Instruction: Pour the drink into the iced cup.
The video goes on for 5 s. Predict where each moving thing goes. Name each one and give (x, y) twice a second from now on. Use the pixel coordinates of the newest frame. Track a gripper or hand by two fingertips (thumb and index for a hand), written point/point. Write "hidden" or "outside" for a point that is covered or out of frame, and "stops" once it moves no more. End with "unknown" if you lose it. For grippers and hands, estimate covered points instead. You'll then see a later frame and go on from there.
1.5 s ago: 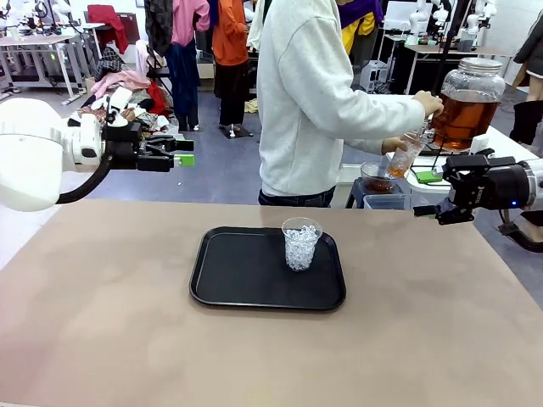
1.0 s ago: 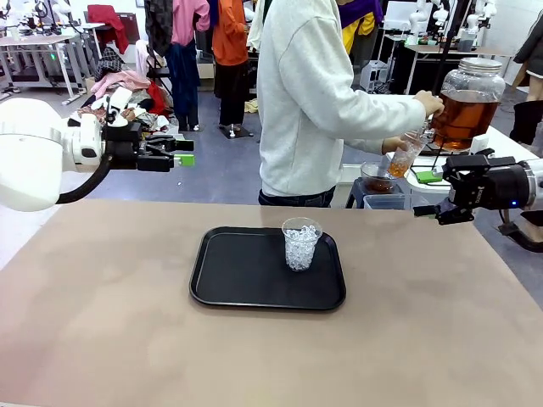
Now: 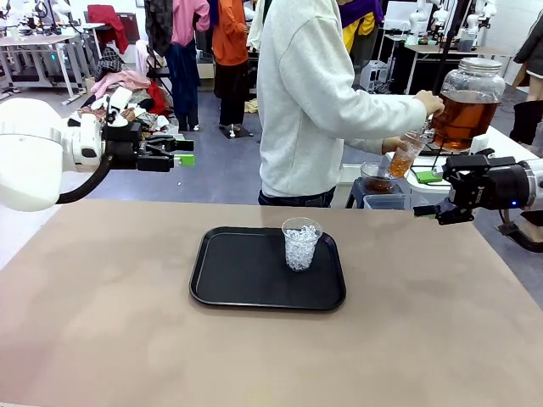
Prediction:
plastic cup of iced tea: (406, 155) (406, 155) (406, 155) (406, 155) (405, 155) (396, 153) (386, 138) (412, 118) hidden hidden hidden
hand on the left: (434, 113)/(440, 113) (434, 113)/(440, 113) (434, 113)/(440, 113) (434, 113)/(440, 113) (429, 114)/(435, 114) (423, 114)/(430, 113) (395, 132)/(400, 132) (331, 176)/(331, 184) (321, 176)/(318, 186) (307, 179)/(301, 189) (290, 186)/(281, 194)
hand on the right: (407, 148)/(413, 144) (407, 148)/(413, 144) (407, 148)/(413, 144) (407, 148)/(413, 144) (407, 149)/(413, 145) (402, 151)/(408, 147) outside (421, 114)/(427, 109) (431, 118)/(437, 113) (404, 135)/(410, 135) (351, 161)/(357, 167)

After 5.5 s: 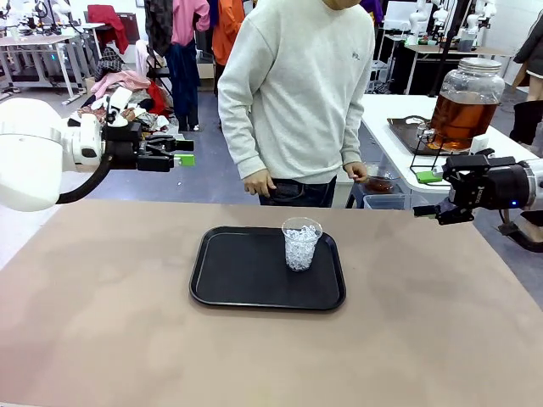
hand on the left: (275, 187)/(268, 196) (251, 194)/(247, 202) (244, 200)/(239, 204) (239, 201)/(235, 205) (234, 201)/(230, 206) (228, 202)/(224, 207) (226, 202)/(223, 207) (232, 200)/(227, 203) (236, 200)/(232, 204) stops
hand on the right: (351, 176)/(358, 180) (328, 189)/(333, 192) (323, 180)/(326, 188) (320, 174)/(319, 190) (314, 174)/(312, 198) (305, 184)/(305, 214) (301, 188)/(302, 221) (305, 182)/(306, 215) (306, 181)/(307, 214) stops
robot's right gripper: (414, 212)/(417, 179) (414, 212)/(417, 179) (414, 212)/(417, 179) (414, 212)/(417, 179) (414, 212)/(417, 179) (414, 212)/(417, 179) (414, 212)/(417, 179) (413, 213)/(416, 181) (412, 209)/(417, 187) (406, 197)/(411, 190) (401, 191)/(404, 190)

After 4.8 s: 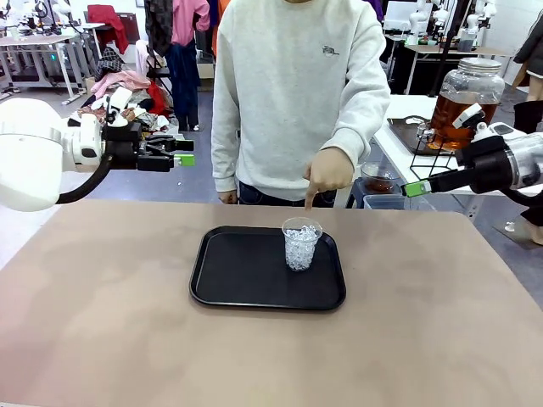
hand on the right: (306, 177)/(308, 210) (303, 176)/(307, 210) (301, 175)/(305, 209) (300, 175)/(304, 209) (300, 176)/(304, 209) (302, 177)/(305, 209) (304, 175)/(306, 209) (304, 175)/(307, 208) (305, 175)/(308, 208) (305, 171)/(306, 203) (302, 161)/(299, 190)
robot's right gripper: (402, 192)/(406, 191) (401, 191)/(405, 190) (400, 189)/(404, 193) (382, 204)/(387, 220) (366, 206)/(371, 223) (367, 206)/(372, 223) (358, 212)/(363, 234) (339, 222)/(345, 245) (330, 225)/(337, 248) stops

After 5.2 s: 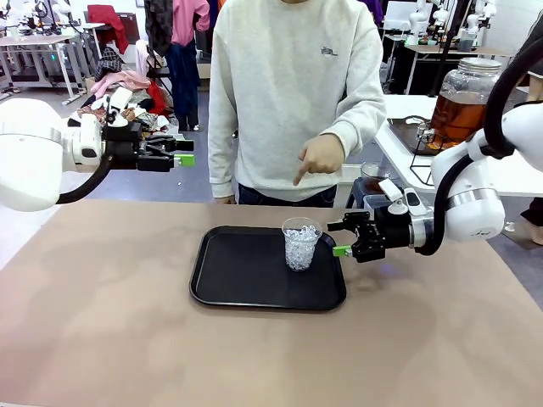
clear plastic cup of ice: (300, 244) (300, 244) (300, 244) (300, 244) (300, 244) (300, 244) (300, 244) (300, 245) (300, 245) (300, 241) (300, 223)
hand on the right: (300, 158)/(295, 184) (315, 187)/(318, 203) (331, 205)/(336, 209) (333, 204)/(336, 209) (329, 202)/(332, 206) (323, 204)/(326, 209) (327, 204)/(329, 209) stops
robot's right gripper: (328, 228)/(334, 251) (324, 232)/(328, 254) (318, 234)/(322, 257) (314, 234)/(317, 257) (308, 234)/(311, 257) (300, 235)/(303, 258) (294, 236)/(297, 258) (291, 238)/(294, 257) (290, 240)/(292, 256) (290, 236)/(292, 253) (290, 217)/(293, 233)

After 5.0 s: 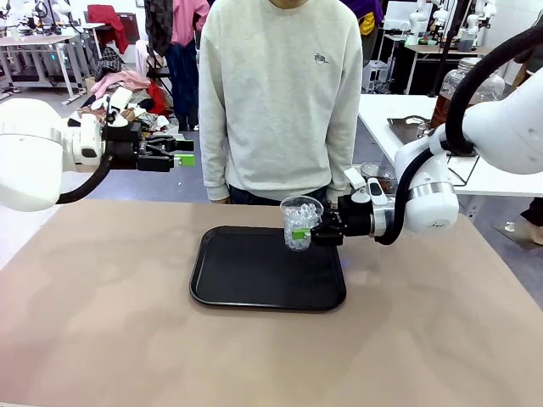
clear plastic cup of ice: (300, 223) (305, 201) (310, 185) (310, 187) (310, 187) (310, 187) (310, 187) (310, 187) (310, 187) (310, 186) (311, 182)
hand on the right: (327, 207)/(330, 211) outside outside (282, 152)/(294, 157) (292, 141)/(334, 140) (285, 164)/(330, 161) (288, 169)/(328, 170) (288, 169)/(328, 170) (288, 169)/(328, 170) (289, 168)/(329, 170) (291, 163)/(329, 165)
robot's right gripper: (290, 217)/(293, 233) (293, 195)/(297, 210) (298, 180)/(302, 195) (298, 181)/(302, 196) (298, 181)/(302, 196) (298, 181)/(302, 196) (298, 181)/(302, 196) (298, 181)/(302, 196) (298, 181)/(302, 196) (298, 181)/(302, 196) (306, 178)/(312, 197)

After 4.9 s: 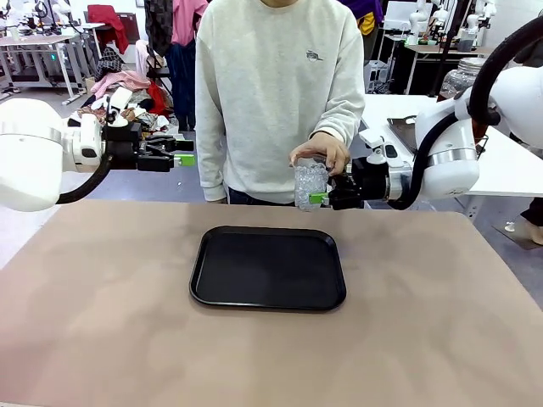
clear plastic cup of ice: (311, 182) (310, 179) (308, 175) (311, 169) (332, 156) (353, 143) (372, 134) (382, 144) (397, 154) (403, 156) (404, 157)
hand on the left: (227, 204)/(222, 209) (227, 204)/(223, 209) (228, 204)/(224, 209) (239, 199)/(236, 203) (289, 172)/(289, 175) (340, 145)/(343, 148) (384, 125)/(389, 128) (402, 132)/(406, 140) (421, 118)/(426, 121) (427, 114)/(432, 114) (428, 114)/(434, 114)
hand on the right: (291, 164)/(329, 166) (289, 160)/(327, 162) (288, 156)/(324, 158) (291, 150)/(327, 153) (315, 139)/(347, 140) (338, 127)/(368, 127) (357, 118)/(384, 117) outside (399, 149)/(407, 145) (403, 150)/(410, 146) (405, 151)/(411, 147)
robot's right gripper: (304, 179)/(310, 197) (318, 176)/(324, 193) (339, 175)/(345, 193) stops

